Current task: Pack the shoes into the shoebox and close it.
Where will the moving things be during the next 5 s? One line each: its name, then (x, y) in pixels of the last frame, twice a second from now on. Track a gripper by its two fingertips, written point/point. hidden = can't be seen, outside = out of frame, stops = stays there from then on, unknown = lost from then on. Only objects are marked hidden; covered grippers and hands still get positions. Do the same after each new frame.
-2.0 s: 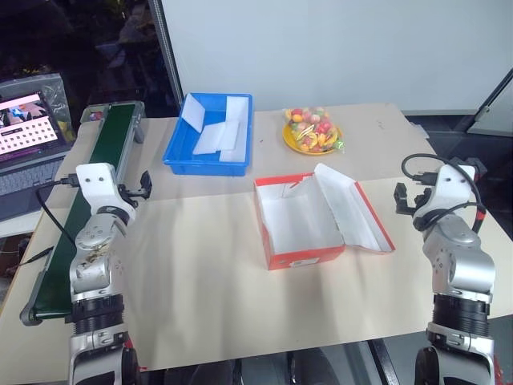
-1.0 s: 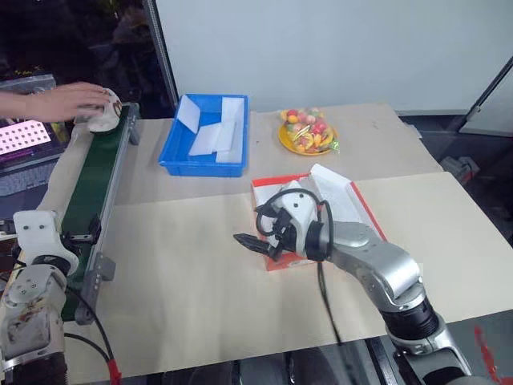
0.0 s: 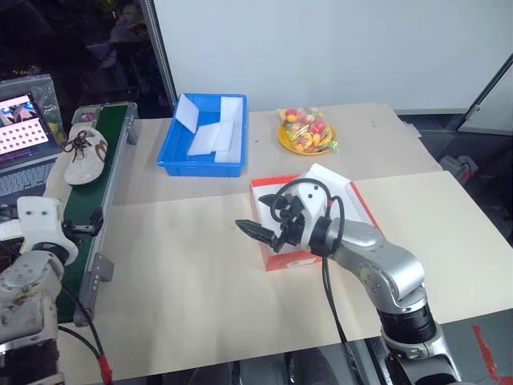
white shoe with brown laces: (85, 156) (72, 187) (74, 206) (90, 194) (157, 144) (257, 170) (266, 170) (282, 159) (303, 164) (319, 206) (327, 232)
red shoebox with hinged lid: (309, 220) (310, 220) (312, 220) (314, 220) (307, 219) (301, 217) (302, 217) (304, 218) (309, 221) (318, 228) (323, 232)
left gripper: (51, 209)/(100, 206) (38, 203)/(85, 204) (59, 206)/(94, 216) (79, 193)/(107, 202) (145, 153)/(170, 160) (241, 167)/(263, 180) (248, 170)/(270, 184) (241, 168)/(264, 185) (239, 176)/(264, 197) (249, 193)/(265, 225) (257, 202)/(267, 242)
right gripper: (235, 221)/(258, 199) (238, 218)/(262, 198) (242, 214)/(267, 195) (246, 205)/(271, 190) (256, 169)/(277, 169) (263, 145)/(267, 155) (264, 139)/(270, 150) (281, 132)/(287, 144) (302, 141)/(307, 150) (308, 190)/(314, 189) (308, 216)/(315, 210)

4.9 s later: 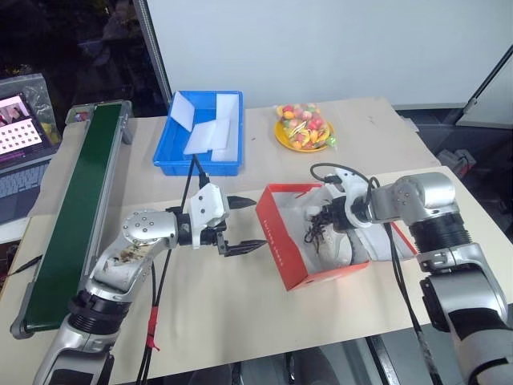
white shoe with brown laces: (329, 231) (317, 235) (315, 237) (316, 237) (318, 237) (318, 237) (319, 237) (320, 237) (317, 237) (312, 236) (309, 236)
white shoe with brown laces: hidden hidden hidden (95, 120) (93, 138) (84, 160) (79, 175) (75, 190) (128, 172) (211, 170) (264, 167)
red shoebox with hinged lid: (325, 232) (319, 234) (316, 235) (316, 235) (319, 235) (318, 235) (319, 235) (320, 235) (318, 235) (313, 234) (310, 234)
left gripper: (257, 202)/(267, 241) (258, 202)/(268, 242) (200, 186)/(226, 204) (109, 187)/(152, 185) (58, 200)/(105, 198) (56, 199)/(102, 197) (58, 198)/(99, 197) (60, 197)/(96, 197) (117, 176)/(146, 180) (199, 173)/(225, 183) (253, 169)/(277, 182)
right gripper: (311, 220)/(318, 213) (295, 203)/(301, 198) (273, 201)/(287, 196) (253, 207)/(273, 202) (247, 209)/(269, 205) (247, 208)/(268, 204) (246, 208)/(268, 204) (246, 208)/(268, 204) (252, 188)/(269, 189) (258, 160)/(268, 168) (259, 145)/(265, 156)

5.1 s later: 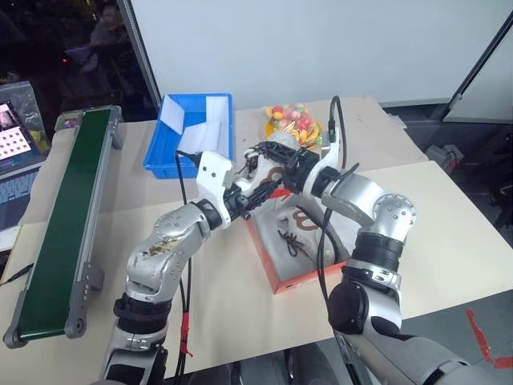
white shoe with brown laces: (309, 236) (309, 236) (310, 236) (319, 236) (321, 239) (312, 237) (313, 235) (313, 235) (313, 235) (315, 237) (324, 234)
white shoe with brown laces: (266, 166) (269, 156) (317, 138) (301, 215) (293, 245) (286, 244) (287, 241) (288, 241) (289, 241) (290, 242) (301, 243)
red shoebox with hinged lid: (309, 234) (309, 234) (312, 233) (318, 235) (314, 237) (309, 236) (312, 235) (314, 235) (314, 235) (317, 236) (335, 230)
left gripper: (256, 168)/(280, 181) (247, 164)/(279, 189) (234, 194)/(257, 222) (236, 213)/(250, 249) (241, 209)/(256, 244) (242, 209)/(257, 244) (247, 209)/(263, 246) (250, 211)/(265, 248) (256, 213)/(268, 251) (260, 210)/(270, 249) (261, 205)/(272, 244)
right gripper: (257, 145)/(264, 156) (258, 140)/(265, 151) (310, 126)/(315, 137) (286, 205)/(293, 197) (278, 241)/(285, 232) (262, 235)/(268, 229) (276, 198)/(282, 194) (304, 188)/(308, 182) (333, 225)/(333, 214) (380, 292)/(377, 286) (388, 245)/(396, 240)

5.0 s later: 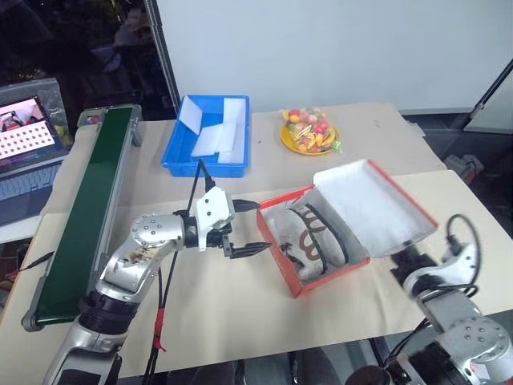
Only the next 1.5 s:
white shoe with brown laces: (324, 234) (306, 213) hidden hidden
white shoe with brown laces: (301, 243) (292, 227) hidden hidden
red shoebox with hinged lid: (335, 230) (308, 204) (297, 217) (301, 220)
right gripper: (388, 245)/(396, 240) (376, 178)/(384, 175) (294, 209)/(300, 204) (293, 224)/(292, 216)

